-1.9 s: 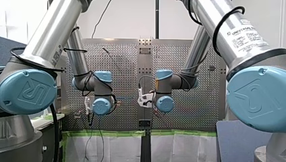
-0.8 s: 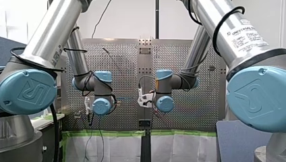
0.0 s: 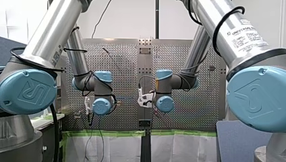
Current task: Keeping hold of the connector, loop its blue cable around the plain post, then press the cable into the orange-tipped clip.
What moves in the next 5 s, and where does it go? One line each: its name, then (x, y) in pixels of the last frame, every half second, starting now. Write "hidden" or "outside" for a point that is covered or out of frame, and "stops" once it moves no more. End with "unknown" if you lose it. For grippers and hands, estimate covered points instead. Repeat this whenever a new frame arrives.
blue cable with connector: (109, 113) (109, 113) (109, 113) (109, 113) (109, 113) (108, 113) (108, 114) (108, 114) (108, 115) (107, 110) (107, 105)
robot's left gripper: (112, 99) (112, 99) (112, 99) (112, 99) (112, 99) (112, 99) (112, 99) (112, 99) (112, 99) (111, 98) (110, 87)
robot's right gripper: (153, 95) (153, 95) (153, 95) (153, 95) (153, 95) (153, 96) (153, 108) (153, 109) (153, 109) (153, 100) (149, 81)

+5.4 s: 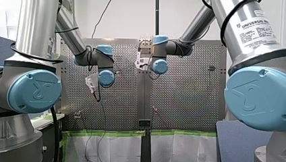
blue cable with connector: (106, 100) (104, 89) (101, 83) (96, 79) (97, 79) (92, 78) (93, 81) (99, 84) (98, 86) (99, 87) (100, 88)
robot's left gripper: (108, 75) (106, 58) (100, 37) (96, 28) (95, 35) (90, 40) (89, 50) (94, 55) (97, 61) (98, 62) (101, 65)
robot's right gripper: (149, 63) (152, 45) (154, 43) (154, 44) (153, 42) (152, 46) (152, 50) (152, 54) (153, 60) (153, 66) (149, 82)

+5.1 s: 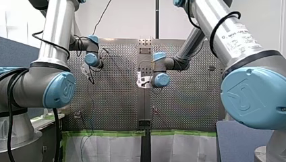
blue cable with connector: (101, 88) (103, 90) (104, 90) (106, 91) (107, 91) (108, 92) (108, 91) stops
robot's right gripper: (148, 84) (144, 100) (149, 115) (157, 129) (166, 143) (169, 136) (171, 131) (173, 121) (173, 105) (174, 107) (173, 117)

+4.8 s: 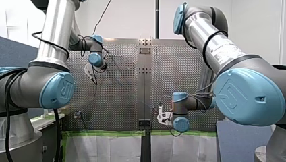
robot's left gripper: (104, 66) (102, 67) (98, 70) (90, 70) (94, 70) (95, 70) (97, 64) (98, 57) (96, 36) (100, 31) (108, 36)
robot's right gripper: (173, 114) (173, 118) (174, 123) stops

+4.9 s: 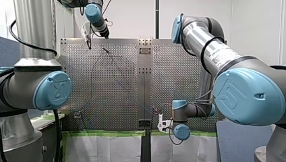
robot's left gripper: (106, 35) (107, 31) (103, 32) (98, 41) (96, 41) (97, 41) (105, 43) (117, 41) (124, 48) (122, 53) (117, 60)

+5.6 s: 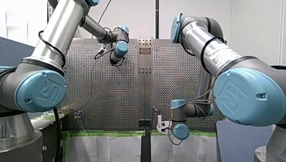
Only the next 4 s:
robot's left gripper: (114, 62) (115, 73) (115, 77) (119, 88) (123, 91) (130, 97) (137, 107) (142, 122) (149, 122)

